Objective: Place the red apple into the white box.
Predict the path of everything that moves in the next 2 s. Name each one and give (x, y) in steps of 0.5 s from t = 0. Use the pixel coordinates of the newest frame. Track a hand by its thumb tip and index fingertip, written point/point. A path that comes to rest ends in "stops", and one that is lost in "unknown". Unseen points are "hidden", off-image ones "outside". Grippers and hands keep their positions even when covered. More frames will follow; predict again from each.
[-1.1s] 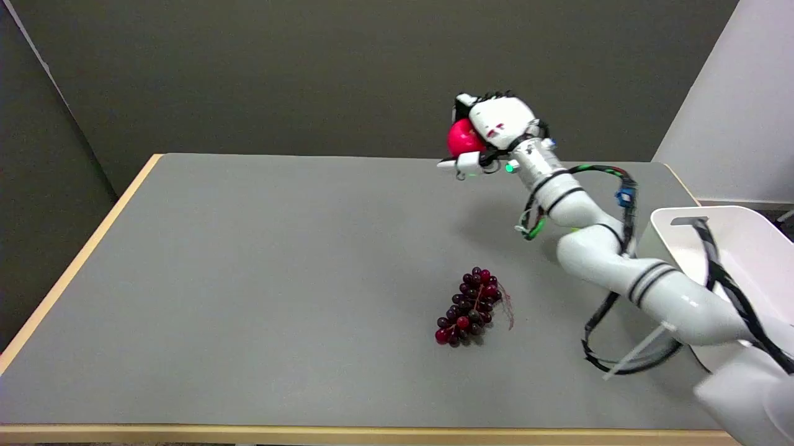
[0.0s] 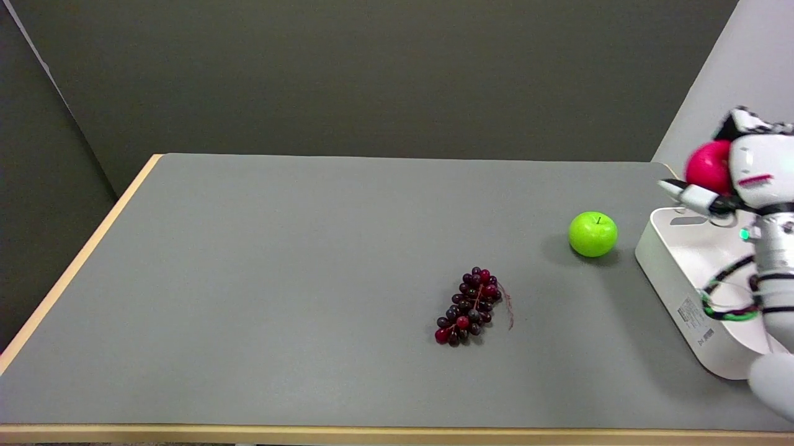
red apple: (713, 167) (758, 211) (731, 231) (725, 238) (725, 242)
white five-fingered robot hand: (660, 183)/(717, 140) (705, 222)/(765, 186) (685, 244)/(729, 208) (673, 231)/(716, 187) (663, 208)/(709, 156)

